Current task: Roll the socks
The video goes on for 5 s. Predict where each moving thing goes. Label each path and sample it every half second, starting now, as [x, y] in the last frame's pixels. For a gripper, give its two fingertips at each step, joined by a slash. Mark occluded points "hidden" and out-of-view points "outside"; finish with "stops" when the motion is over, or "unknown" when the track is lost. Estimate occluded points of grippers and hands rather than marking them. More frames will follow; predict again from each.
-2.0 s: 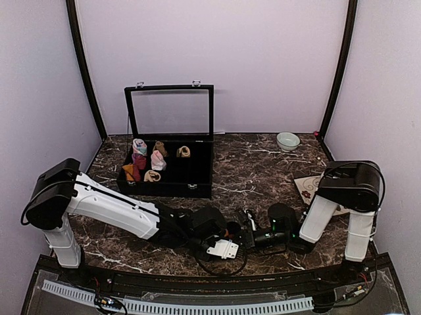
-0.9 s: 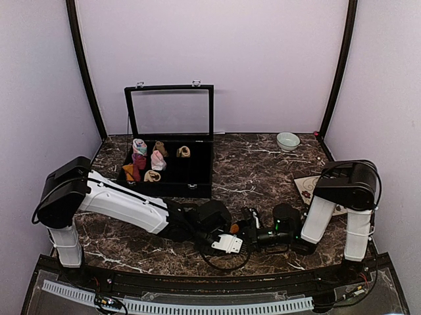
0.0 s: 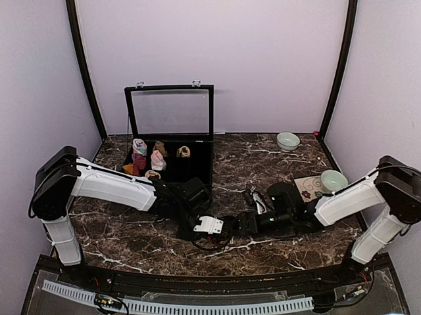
argyle sock: [220, 231] [210, 210] [216, 197] [210, 205] [204, 212] [202, 214] [201, 215] [205, 197] [201, 194] [196, 187] [195, 181]
left gripper: [205, 239]/[212, 233] [196, 209]/[201, 204] [198, 190]/[202, 184] [192, 199]/[197, 193] [187, 207]/[192, 201] [184, 210]/[189, 205] [183, 212]/[188, 205] [186, 197]/[195, 180] [187, 184]/[192, 176] [196, 193]/[206, 181] [197, 191]/[208, 179]
right gripper: [223, 228]/[224, 222] [244, 195]/[244, 192] [229, 185]/[229, 181] [211, 188]/[212, 182] [197, 191]/[199, 184] [193, 195]/[195, 188] [193, 195]/[195, 189] [200, 180]/[202, 174] [195, 175]/[197, 170] [192, 179]/[193, 171] [190, 177]/[193, 170]

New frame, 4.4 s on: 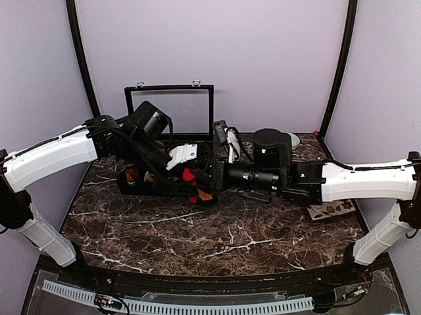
argyle sock: [196, 188] [196, 182] [195, 176] [195, 175] [196, 182] [198, 187] [195, 182] [193, 184] [194, 189] [194, 192] [190, 197]
left gripper: [195, 194]/[206, 182] [197, 191]/[207, 180] [198, 189]/[209, 178] [198, 188]/[208, 177] [194, 187]/[203, 177] [191, 187]/[199, 177] [188, 183]/[195, 176] [186, 188]/[192, 181] [186, 195]/[191, 189] [186, 201]/[191, 197] [183, 210]/[188, 205]
right gripper: [192, 179]/[193, 171] [191, 178]/[193, 170] [189, 176]/[192, 169] [190, 177]/[192, 170] [194, 181]/[195, 174] [198, 185]/[198, 178] [190, 197]/[191, 192] [192, 204]/[193, 200] [202, 205]/[202, 201] [215, 197]/[216, 193] [209, 196]/[211, 190]

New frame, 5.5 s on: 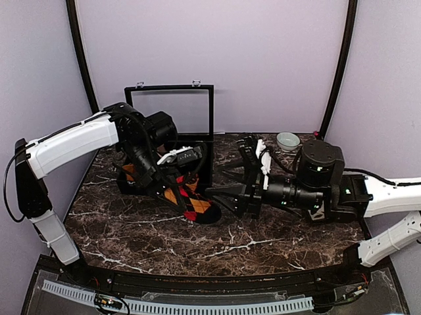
argyle sock: [192, 201] [193, 200] [190, 202] [187, 198] [189, 175] [180, 182] [176, 175] [175, 168] [177, 176] [176, 193] [171, 202]
left gripper: [182, 213]/[186, 208] [184, 211]/[189, 206] [180, 212]/[185, 208] [179, 211]/[184, 207] [179, 182]/[184, 178] [172, 178]/[177, 173] [170, 177]/[174, 171] [176, 172]/[181, 165] [178, 177]/[183, 170] [174, 192]/[179, 187] [169, 200]/[174, 196]
right gripper: [205, 192]/[220, 169] [192, 196]/[201, 172] [188, 189]/[198, 171] [183, 187]/[188, 175] [186, 167]/[187, 160] [176, 170]/[176, 163] [174, 165]/[176, 157] [176, 160]/[180, 153] [176, 161]/[184, 147] [179, 179]/[191, 153] [176, 187]/[183, 160]

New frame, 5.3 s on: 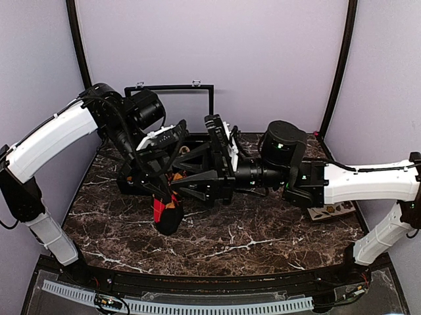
argyle sock: [168, 205] [168, 204] [180, 189] [184, 175] [177, 167] [181, 174] [184, 178] [180, 188] [177, 192] [170, 196] [167, 197]
left gripper: [166, 203]/[171, 199] [165, 202]/[170, 198] [176, 187]/[181, 182] [179, 180]/[184, 171] [179, 173]/[185, 165] [180, 175]/[186, 168] [181, 182]/[186, 177] [174, 193]/[179, 189] [170, 197]/[175, 193] [161, 202]/[166, 197] [158, 202]/[162, 198]
right gripper: [170, 184]/[173, 162] [165, 178]/[166, 171] [177, 165]/[180, 158] [181, 163]/[186, 152] [176, 161]/[180, 151] [177, 161]/[186, 151] [185, 191]/[197, 171] [192, 174]/[194, 168] [196, 166]/[200, 149] [168, 184]/[177, 137] [162, 180]/[171, 142]

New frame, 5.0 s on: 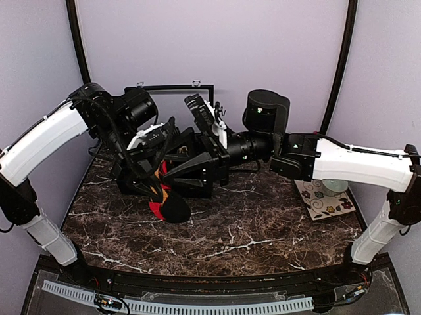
argyle sock: [167, 197] [164, 201] [169, 181] [176, 176] [185, 185] [194, 194] [205, 210] [216, 227] [218, 229] stops
left gripper: [158, 202]/[162, 198] [155, 205]/[160, 201] [162, 191]/[168, 169] [168, 182]/[171, 155] [174, 183]/[177, 161] [185, 195]/[190, 183] [194, 220]/[200, 210] [204, 245]/[211, 238] [204, 250]/[211, 243] [202, 254]/[210, 247] [199, 267]/[208, 259]
right gripper: [162, 180]/[171, 142] [154, 177]/[160, 164] [165, 167]/[170, 159] [171, 163]/[174, 158] [173, 168]/[177, 162] [188, 179]/[191, 173] [219, 191]/[222, 185] [251, 203]/[252, 198] [242, 222]/[243, 218] [228, 238]/[228, 234] [215, 243]/[217, 235]

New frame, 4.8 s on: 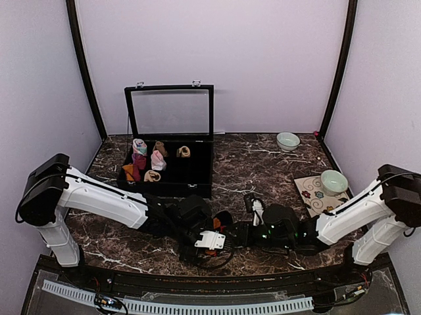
argyle sock: [216, 232] [215, 232] [214, 232] [214, 232] [213, 232] [215, 232] [217, 234] [220, 236] [222, 238] [224, 240] [224, 242]
left gripper: [200, 262]/[210, 253] [194, 267]/[203, 260] [189, 265]/[198, 259] [184, 262]/[194, 256] [179, 258]/[191, 253] [185, 258]/[198, 252] [194, 258]/[207, 252] [201, 256]/[213, 251] [208, 255]/[219, 250] [209, 257]/[218, 252] [208, 259]/[216, 254]
right gripper: [221, 235]/[222, 229] [212, 247]/[213, 239] [209, 248]/[210, 239] [208, 246]/[209, 238] [206, 244]/[208, 236] [208, 243]/[209, 236] [213, 248]/[214, 241] [220, 255]/[221, 250] [227, 263]/[227, 259] [223, 258]/[225, 254] [218, 251]/[220, 245]

